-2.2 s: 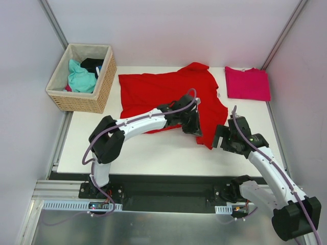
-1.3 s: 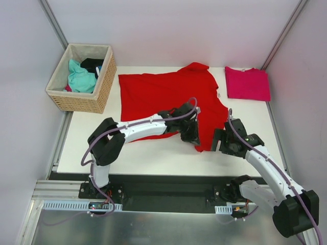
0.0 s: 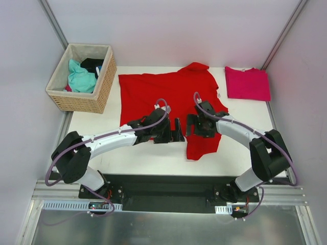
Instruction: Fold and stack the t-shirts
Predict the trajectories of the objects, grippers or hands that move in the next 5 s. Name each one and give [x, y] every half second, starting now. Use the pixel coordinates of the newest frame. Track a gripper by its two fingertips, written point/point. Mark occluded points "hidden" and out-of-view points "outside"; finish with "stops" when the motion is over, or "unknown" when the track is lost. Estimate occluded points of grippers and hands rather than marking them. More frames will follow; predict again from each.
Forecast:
red t-shirt: [174, 108] [173, 106] [170, 105] [170, 106] [170, 106] [170, 106] [170, 106] [170, 106] [170, 105] [169, 104] [168, 103]
robot's left gripper: [169, 141]/[184, 140] [164, 142]/[180, 140] [160, 140]/[175, 138] [164, 142]/[179, 140] [178, 145]/[193, 145] [180, 139]/[196, 140] [179, 137]/[194, 137] [152, 129]/[168, 126] [144, 132]/[160, 128] stops
robot's right gripper: [187, 135]/[203, 136] [179, 134]/[194, 135] [164, 120]/[178, 122] [175, 129]/[190, 129] [192, 141]/[209, 142] [198, 152]/[208, 153] [196, 153]/[206, 154] [189, 144]/[200, 145] [192, 145]/[195, 145] [192, 137]/[192, 137] [177, 128]/[192, 128]

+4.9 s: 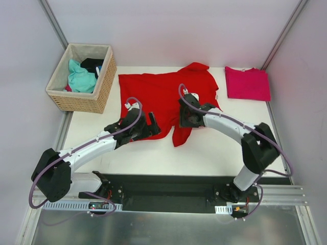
robot's left gripper: [145, 135]/[160, 130] [147, 135]/[162, 131] [173, 135]/[188, 133] [178, 139]/[193, 136] [174, 143]/[188, 141] [172, 143]/[186, 140] stops
robot's right gripper: [182, 126]/[189, 126] [181, 129]/[198, 129] [192, 137]/[209, 137] [197, 141]/[215, 141] [200, 138]/[218, 140] [195, 135]/[212, 137] [191, 130]/[208, 132] [183, 132]/[199, 132] [188, 131]/[205, 132] [193, 138]/[210, 139] [192, 140]/[209, 140]

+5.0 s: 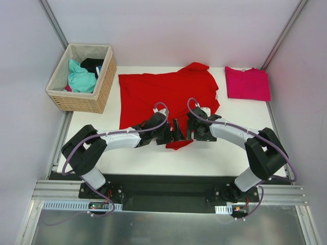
red t-shirt: [168, 104] [168, 105] [169, 106] [170, 107] [170, 107] [170, 107] [172, 109] stops
robot's left gripper: [171, 141]/[185, 138] [158, 130]/[171, 125] [149, 132]/[162, 127] [144, 133]/[158, 128] [141, 135]/[155, 130] [140, 136]/[155, 131] [140, 136]/[155, 132] [138, 137]/[153, 132] [129, 126]/[144, 119] [130, 126]/[144, 118] [127, 126]/[140, 117]
robot's right gripper: [191, 139]/[209, 140] [190, 140]/[207, 140] [205, 160]/[223, 161] [215, 160]/[235, 163] [202, 146]/[221, 145] [197, 149]/[215, 147] [198, 152]/[215, 152] [208, 162]/[226, 161] [205, 139]/[224, 140] [204, 121]/[222, 123] [205, 123]/[224, 125]

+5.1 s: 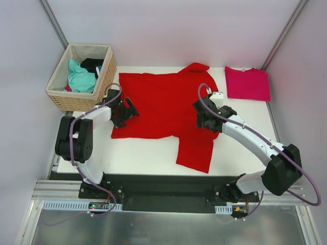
red t-shirt: [171, 110] [171, 110] [171, 110] [172, 111] [178, 114] [183, 117] stops
robot's left gripper: [126, 124]/[138, 115] [133, 118]/[146, 110] [133, 120]/[146, 112] [132, 120]/[146, 112] [132, 121]/[146, 113] [133, 129]/[146, 123] [125, 156]/[138, 149] [121, 152]/[132, 145] [126, 144]/[129, 141] [127, 143]/[127, 143] [127, 142]/[128, 142]
robot's right gripper: [205, 124]/[224, 125] [197, 120]/[214, 122] [192, 114]/[207, 118] [198, 110]/[211, 117] [211, 116]/[224, 125] [196, 113]/[214, 116] [212, 132]/[231, 134] [214, 134]/[234, 136] [214, 136]/[234, 138] [211, 144]/[230, 145] [207, 166]/[224, 170]

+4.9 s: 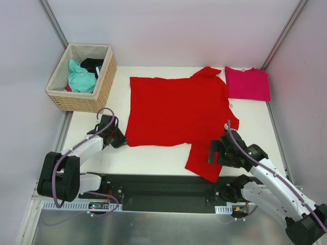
red t-shirt: [183, 117] [183, 117] [183, 117] [183, 117] [183, 117] [183, 117] [183, 115] [183, 112] [183, 108] [183, 105] [184, 102]
robot's left gripper: [127, 142]/[128, 142] [127, 142]/[128, 141] [127, 141]/[128, 141] [128, 141]/[128, 141] [128, 141]/[128, 140] [128, 140]/[128, 140] [128, 140]/[128, 140] [128, 130]/[129, 130] [127, 121]/[128, 120] stops
robot's right gripper: [208, 161]/[226, 163] [204, 174]/[221, 180] [203, 174]/[219, 181] [202, 171]/[217, 180] [204, 170]/[219, 179] [210, 174]/[215, 177] [213, 176]/[213, 176] [215, 158]/[215, 158] [225, 136]/[225, 136] [232, 121]/[232, 121] [233, 108]/[233, 108]

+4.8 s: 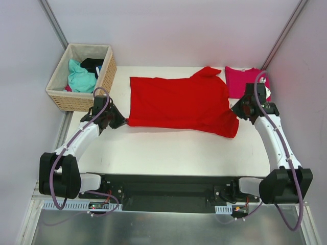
red t-shirt: [184, 103] [184, 102] [183, 100] [183, 100] [184, 100] [184, 100] [184, 100] [184, 100] [184, 100] [184, 100] [179, 113]
robot's left gripper: [127, 121]/[128, 121] [125, 120]/[126, 120] [126, 117]/[127, 117] [127, 113]/[127, 113] [128, 110]/[128, 110] [130, 105]/[130, 105] [126, 106]/[139, 97] [137, 114]/[151, 107] [133, 114]/[146, 106] [134, 114]/[147, 106] [126, 131]/[140, 123]
robot's right gripper: [234, 111]/[234, 111] [234, 105]/[234, 105] [232, 94]/[232, 94] [231, 94]/[231, 94] [228, 98]/[228, 98] [226, 92]/[229, 94] [216, 92]/[230, 100] [213, 110]/[228, 117] [214, 112]/[228, 119] [213, 115]/[226, 123] [212, 130]/[227, 138]

